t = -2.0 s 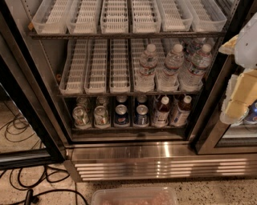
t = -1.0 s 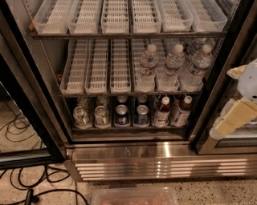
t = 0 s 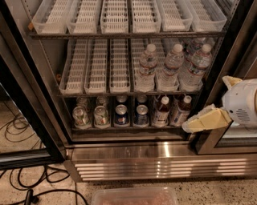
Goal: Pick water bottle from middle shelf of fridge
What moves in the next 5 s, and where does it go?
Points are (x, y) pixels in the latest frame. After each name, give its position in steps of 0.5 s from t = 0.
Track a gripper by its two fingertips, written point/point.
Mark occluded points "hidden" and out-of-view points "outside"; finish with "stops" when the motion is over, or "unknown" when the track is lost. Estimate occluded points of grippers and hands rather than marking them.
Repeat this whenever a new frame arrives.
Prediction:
robot gripper with yellow fingers: (184, 127)/(224, 78) (183, 124)/(225, 78) (176, 117)/(225, 76) (171, 109)/(223, 73) (170, 108)/(223, 75) (170, 98)/(216, 75) (173, 92)/(212, 75) (175, 92)/(213, 75) (176, 92)/(214, 76) (178, 90)/(208, 77) (179, 86)/(204, 76)

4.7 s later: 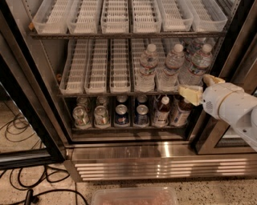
robot gripper with yellow fingers: (179, 88)/(204, 77) (179, 86)/(204, 75) (179, 84)/(205, 74) (180, 83)/(207, 73) (181, 80)/(208, 72) (181, 77)/(208, 71) (182, 74)/(209, 69) (181, 74)/(209, 68) (181, 74)/(209, 68) (180, 72)/(208, 67) (178, 70)/(208, 66)

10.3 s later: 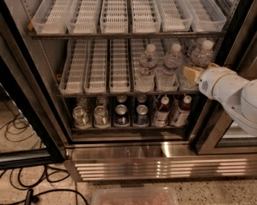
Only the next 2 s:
clear water bottle: (197, 65) (197, 73) (196, 82) (184, 97) (172, 109)
robot gripper with yellow fingers: (184, 68)/(209, 64) (183, 79)/(208, 71) (183, 90)/(207, 78) (172, 106)/(195, 89) (162, 122)/(182, 100)

